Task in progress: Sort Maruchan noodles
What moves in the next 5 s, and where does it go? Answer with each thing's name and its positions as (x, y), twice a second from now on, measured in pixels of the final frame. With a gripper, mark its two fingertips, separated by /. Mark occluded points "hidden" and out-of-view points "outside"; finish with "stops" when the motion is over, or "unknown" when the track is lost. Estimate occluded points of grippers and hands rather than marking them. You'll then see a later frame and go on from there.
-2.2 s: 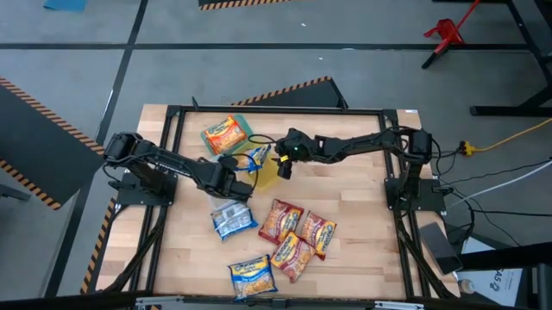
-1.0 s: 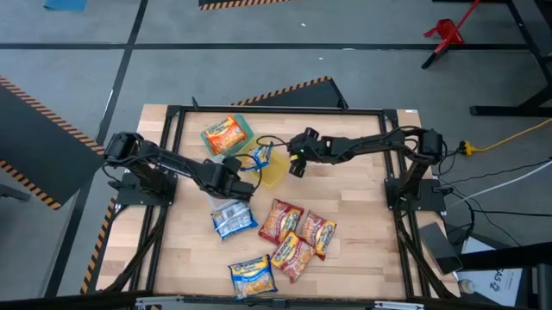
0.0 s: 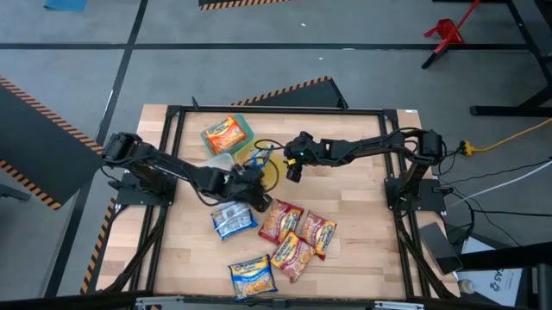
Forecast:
robot's left gripper: (264, 182)/(267, 185) (227, 160)/(228, 160) (234, 167)/(234, 167) (256, 174)/(256, 174) (238, 171)/(238, 171) (247, 175)/(247, 175) (242, 170)/(242, 170) (237, 169)/(237, 169) (257, 172)/(257, 172) (250, 177)/(250, 177) (237, 197)/(238, 199)

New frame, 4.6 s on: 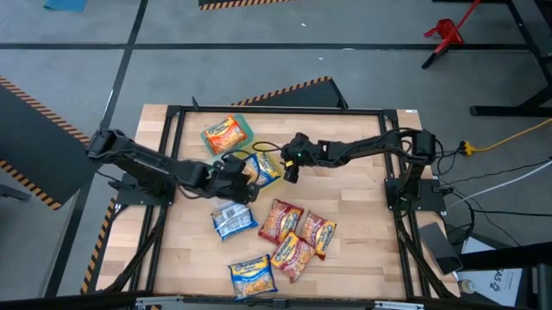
red noodle packet: (280, 221) (280, 221) (280, 221) (280, 221) (280, 222) (280, 221) (282, 219) (284, 218) (275, 206) (250, 177) (217, 170)
robot's left gripper: (251, 177)/(251, 177) (234, 200)/(236, 201) (236, 232)/(237, 234) (248, 249)/(249, 252) (265, 227)/(265, 236) (264, 228)/(264, 238) (266, 222)/(267, 229) (273, 225)/(273, 225) (279, 209)/(279, 209) (241, 174)/(241, 174) (210, 166)/(210, 166)
robot's right gripper: (280, 162)/(284, 152) (279, 168)/(281, 157) (281, 178)/(283, 166) (283, 200)/(281, 188) (287, 200)/(285, 189) (288, 200)/(286, 189) (287, 200)/(286, 189) (290, 198)/(289, 186) (294, 186)/(294, 174) stops

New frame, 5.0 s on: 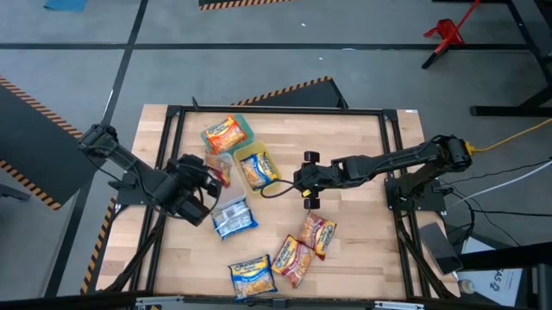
red noodle packet: (217, 170) (213, 173) (222, 177) (225, 182) stops
red noodle packet: (317, 234) (317, 234) (317, 234) (317, 234) (317, 236) (318, 244) (319, 247) (316, 235) stops
robot's left gripper: (210, 166)/(210, 166) (210, 169)/(210, 169) (217, 174)/(218, 174) (217, 183)/(223, 186) (229, 197)/(234, 201) (262, 206)/(265, 212) (264, 204)/(267, 210) (268, 205)/(271, 211) (270, 203)/(273, 209) (276, 205)/(278, 211) (277, 207)/(279, 213)
robot's right gripper: (295, 186)/(295, 174) (295, 186)/(295, 174) (294, 187)/(295, 175) (295, 193)/(294, 181) (295, 201)/(294, 189) (325, 231)/(325, 219) (328, 238)/(328, 226) (300, 201)/(301, 189) (332, 224)/(333, 213) (323, 225)/(326, 214) (313, 220)/(313, 208)

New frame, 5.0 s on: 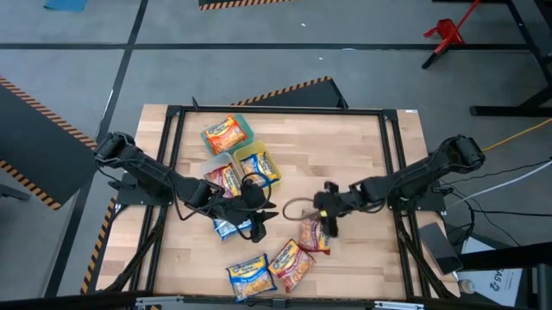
red noodle packet: (315, 232) (315, 232) (298, 218) (293, 213) (293, 213) (293, 213) (294, 214) (296, 214) stops
robot's left gripper: (277, 207)/(279, 213) (278, 209)/(279, 216) (276, 212)/(278, 219) (277, 217)/(279, 223) (279, 211)/(283, 216) (273, 204)/(277, 207) (273, 202)/(278, 206) (278, 209)/(284, 214) (277, 204)/(284, 208) (283, 205)/(290, 208) (287, 206)/(290, 208)
robot's right gripper: (313, 220)/(313, 208) (326, 237)/(326, 225) (308, 219)/(309, 208) (304, 214)/(306, 202) (303, 216)/(305, 205) (305, 217)/(308, 206) (308, 219)/(311, 209) stops

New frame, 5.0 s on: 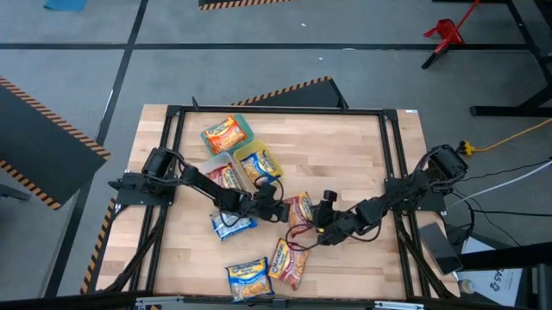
red noodle packet: (299, 214) (298, 210) (297, 205) (292, 200) (269, 193) (245, 185) (227, 179) stops
robot's left gripper: (287, 206)/(290, 208) (296, 211)/(296, 211) (304, 212)/(304, 212) (282, 192)/(282, 192) (245, 173)/(245, 173) (227, 175)/(227, 175) (222, 175)/(222, 175) (220, 180)/(222, 182) (213, 176)/(216, 179) (215, 187)/(215, 190) (234, 233)/(234, 240)
robot's right gripper: (310, 219)/(312, 208) (319, 213)/(321, 202) (324, 206)/(327, 194) (324, 203)/(327, 192) (323, 203)/(326, 191) (322, 204)/(325, 192) (322, 203)/(325, 191) (322, 207)/(325, 195) (322, 208)/(325, 196) (317, 215)/(317, 202) (311, 221)/(310, 209)

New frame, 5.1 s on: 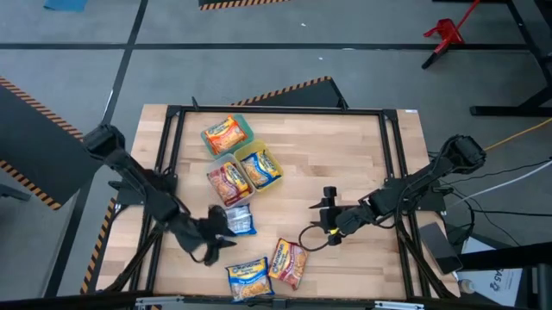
blue and white noodle packet: (234, 222) (234, 222) (233, 222) (232, 222) (236, 218) (246, 209) (255, 197) (258, 174) (263, 163) (266, 167) (267, 169)
robot's left gripper: (237, 237)/(237, 244) (229, 243)/(229, 251) (222, 234)/(223, 241) (220, 233)/(221, 235) (227, 241)/(227, 241) (240, 228)/(240, 228) (249, 190)/(249, 190) (250, 153)/(250, 153) (258, 149)/(258, 149) (255, 158)/(255, 158) (245, 160)/(244, 164)

